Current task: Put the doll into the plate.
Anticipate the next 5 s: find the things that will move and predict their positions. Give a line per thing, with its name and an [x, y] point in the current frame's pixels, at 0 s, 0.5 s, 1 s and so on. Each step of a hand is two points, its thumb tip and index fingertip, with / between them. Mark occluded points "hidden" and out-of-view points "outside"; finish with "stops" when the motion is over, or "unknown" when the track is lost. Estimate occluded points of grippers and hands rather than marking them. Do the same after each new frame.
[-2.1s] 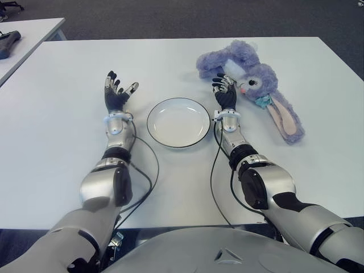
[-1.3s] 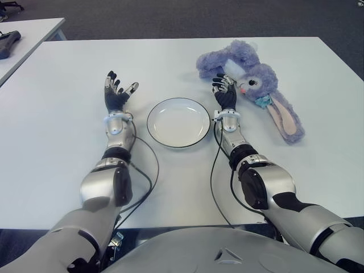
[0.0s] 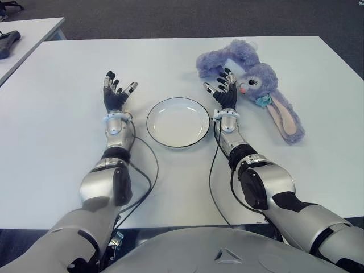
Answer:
right robot hand: [205, 84]/[226, 69] [202, 82]/[225, 65] [200, 80]/[224, 62] [199, 68]/[225, 47] [201, 50]/[228, 26] [210, 26]/[241, 0] [216, 10]/[252, 0] [221, 2]/[259, 0] [236, 5]/[270, 0] [241, 26]/[264, 0] [247, 42]/[258, 5]

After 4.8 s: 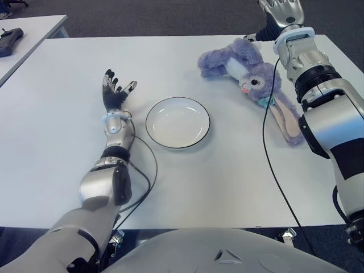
right robot hand: [245, 38]/[259, 0] [250, 48]/[257, 13] [253, 58]/[254, 28] [250, 62]/[250, 32] [247, 66]/[246, 36] [242, 67]/[241, 37] [225, 72]/[226, 43] [205, 75]/[214, 47] [213, 66]/[216, 54] [216, 62]/[214, 58] [217, 61]/[214, 56]

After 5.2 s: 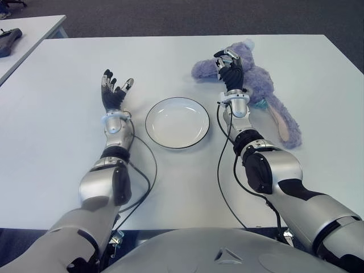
purple plush rabbit doll: [251, 84] [251, 84] [253, 82] [255, 80] [259, 78] [260, 77] [260, 76] [260, 76] [258, 75] [253, 80] [253, 80]
right robot hand: [218, 60]/[214, 55] [217, 60]/[215, 53] [211, 65]/[216, 48] [207, 71]/[220, 43] [216, 72]/[227, 45] [220, 77]/[230, 49] [220, 76]/[230, 49] [220, 75]/[230, 48] [220, 62]/[231, 30] [212, 31]/[231, 0] [208, 16]/[234, 0]

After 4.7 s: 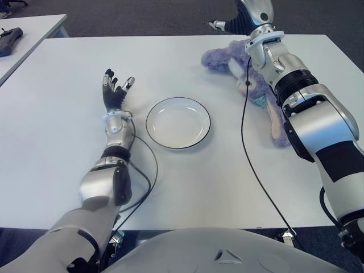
left robot hand: [133, 78]/[109, 70] [133, 77]/[109, 70] [134, 78]/[110, 69] [134, 77]/[110, 69] [133, 76]/[110, 69] [132, 76]/[110, 69] [131, 76]/[110, 69] [129, 75]/[109, 69] [126, 74]/[108, 70] stops
right robot hand: [209, 23]/[233, 0] [206, 11]/[234, 0] [215, 22]/[238, 0] [223, 40]/[239, 10] [227, 46]/[244, 16] [232, 49]/[249, 20] [237, 54]/[253, 28] [241, 66]/[256, 42] [240, 69]/[257, 48] [245, 67]/[258, 52] [253, 63]/[262, 51]

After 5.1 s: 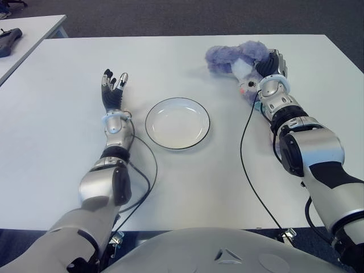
purple plush rabbit doll: [255, 80] [255, 78] [256, 78] [256, 77] [253, 75] [247, 71] [240, 67] [232, 63] [223, 58] [213, 53] [198, 52]
right robot hand: [254, 62]/[263, 51] [257, 61]/[266, 51] [258, 61]/[267, 51] [259, 61]/[268, 50] [256, 58]/[265, 47] [248, 55]/[257, 41] [241, 51]/[249, 34] [232, 48]/[240, 28] [223, 45]/[230, 22] [214, 42]/[221, 17] [203, 44]/[208, 15]

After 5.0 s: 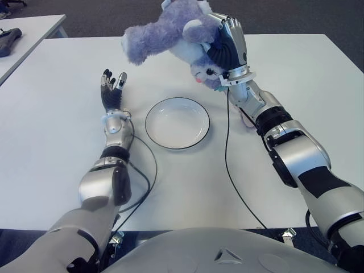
purple plush rabbit doll: [198, 52] [184, 55] [180, 55] [173, 58] [167, 63] [163, 72] [163, 83] [167, 96] [172, 110] [175, 113] [175, 113]
right robot hand: [203, 44]/[208, 15] [195, 51]/[196, 15] [192, 50]/[188, 14] [185, 51]/[177, 15] [178, 54]/[165, 20] [173, 61]/[157, 30] [169, 72]/[151, 43] [171, 86]/[155, 61] [175, 102]/[163, 79] [178, 106]/[167, 84] [177, 105]/[167, 85]

